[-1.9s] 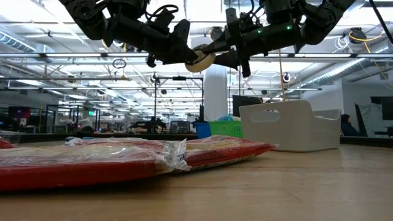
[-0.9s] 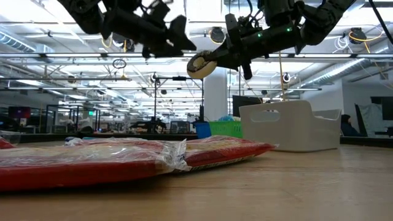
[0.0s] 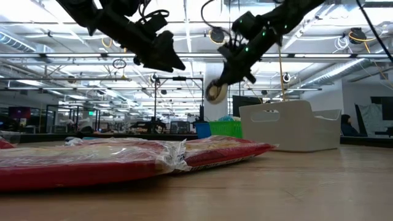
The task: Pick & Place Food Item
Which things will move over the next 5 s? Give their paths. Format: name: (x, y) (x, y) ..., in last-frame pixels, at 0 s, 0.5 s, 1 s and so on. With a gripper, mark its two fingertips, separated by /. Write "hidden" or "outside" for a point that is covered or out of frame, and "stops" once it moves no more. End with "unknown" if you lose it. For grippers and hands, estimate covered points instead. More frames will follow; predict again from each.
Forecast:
masking tape roll: (216, 91) (217, 115) (216, 118) (215, 122) (213, 125) (212, 125) (212, 125) (213, 125) (215, 125) stops
robot's right gripper: (219, 86)/(221, 87) (220, 110)/(222, 111) (219, 113)/(221, 114) (218, 113)/(224, 115) (218, 113)/(224, 115) (209, 104)/(215, 102) (209, 112)/(215, 108) (214, 113)/(221, 109) (225, 113)/(231, 107) (233, 111)/(239, 105) (219, 98)/(225, 97)

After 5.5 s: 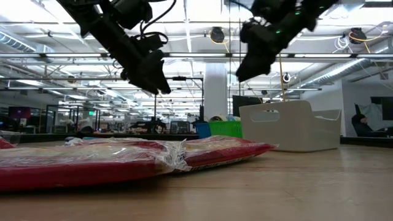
masking tape roll: (217, 125) (216, 125) (213, 125) (210, 125) stops
gray marker with dark cap: hidden hidden hidden hidden hidden hidden hidden hidden hidden (106, 126) (151, 100)
robot's left gripper: (158, 93)/(170, 91) (161, 93)/(172, 90) (161, 93)/(173, 88) (161, 92)/(172, 89) (124, 115)/(129, 112) (77, 125)/(66, 129) (84, 140)/(63, 147) (79, 146)/(68, 149) (81, 146)/(75, 148) (111, 122)/(108, 123) (177, 68)/(176, 71)
robot's right gripper: (239, 75)/(241, 79) (306, 57)/(298, 74) (335, 123)/(330, 132) (339, 100)/(332, 113) (304, 0)/(290, 15) outside/(284, 9) (293, 9)/(281, 18) (293, 11)/(282, 20) (293, 13)/(282, 21) (285, 18)/(276, 27) (253, 54)/(254, 62)

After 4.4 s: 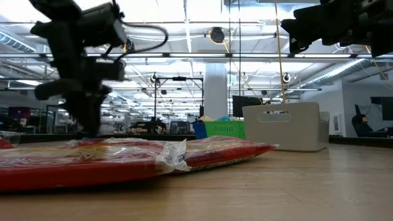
gray marker with dark cap: (98, 131) (142, 105) (186, 79) (195, 76) (195, 77) (199, 79) (211, 83) (229, 97) hidden hidden hidden
robot's left gripper: (99, 132)/(97, 133) (170, 73)/(169, 75) (196, 71)/(197, 74) (194, 78)/(194, 81) (194, 78)/(195, 81) (194, 78)/(195, 81) (187, 68)/(191, 79) (179, 98)/(187, 103) (184, 103)/(192, 101) (183, 105)/(190, 103) (121, 117)/(125, 117)
robot's right gripper: (292, 14)/(281, 22) (259, 51)/(258, 59) (223, 54)/(226, 68) (196, 67)/(202, 79) (197, 72)/(201, 80) (198, 75)/(200, 78) (202, 75)/(204, 79) (237, 98)/(239, 99) (244, 111)/(247, 112) (237, 109)/(242, 111) (236, 107)/(242, 109)

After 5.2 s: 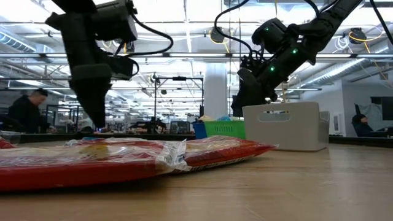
blue and black marker: (88, 141) (88, 141) (88, 141) (115, 127) (154, 86) (177, 72) stops
robot's left gripper: (101, 126)/(103, 125) (90, 144)/(91, 148) (91, 149)/(91, 151) (102, 140)/(101, 141) (157, 85)/(157, 88) (174, 74)/(174, 77) (174, 78)/(174, 81) (173, 80)/(173, 82) (172, 80)/(173, 82) stops
robot's right gripper: (234, 106)/(240, 107) (232, 103)/(237, 106) (231, 103)/(236, 106) (231, 103)/(236, 106) (212, 78)/(218, 86) (192, 64)/(197, 80) (173, 69)/(179, 83) (174, 71)/(178, 81) (173, 68)/(177, 77) (172, 60)/(176, 77) (176, 63)/(181, 78)

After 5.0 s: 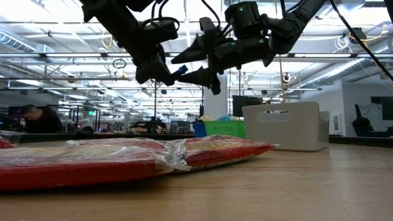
blue and black marker: (176, 74) (175, 75) (175, 76) (174, 76) (176, 79) (190, 88) (234, 105) hidden hidden hidden hidden
robot's left gripper: (171, 83)/(171, 85) (171, 82)/(172, 84) (171, 81)/(172, 84) (171, 81)/(172, 83) (172, 80)/(173, 83) (167, 53)/(173, 56) (159, 80)/(167, 81) (164, 78)/(171, 77) (163, 84)/(168, 82) (147, 116)/(148, 118) (142, 141)/(142, 149)
robot's right gripper: (176, 63)/(181, 78) (177, 66)/(182, 81) (178, 71)/(183, 84) (178, 71)/(182, 80) (179, 74)/(181, 78) (195, 80)/(197, 84) (243, 100)/(246, 100) (238, 104)/(243, 105) (225, 95)/(232, 99) stops

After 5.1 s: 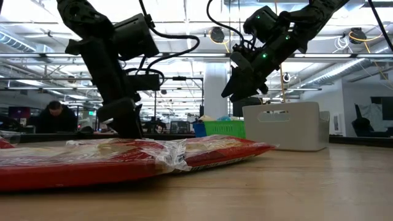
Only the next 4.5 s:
white marker: hidden hidden (167, 116) (199, 79) (204, 71) (206, 68) (206, 68) (206, 69) (212, 78) (221, 93)
robot's left gripper: (143, 141)/(142, 148) (141, 146)/(141, 148) (169, 111)/(169, 115) (198, 77)/(198, 81) (203, 67)/(204, 71) (203, 67)/(205, 71) (204, 67)/(205, 71) (203, 67)/(205, 70) (206, 50)/(213, 56) (177, 60)/(184, 57)
robot's right gripper: (225, 95)/(232, 99) (225, 95)/(232, 99) (218, 87)/(226, 93) (208, 70)/(214, 80) (204, 59)/(209, 71) (205, 60)/(207, 67) (207, 64)/(208, 70) (207, 66)/(208, 68) (211, 73)/(212, 76) (236, 104)/(238, 105)

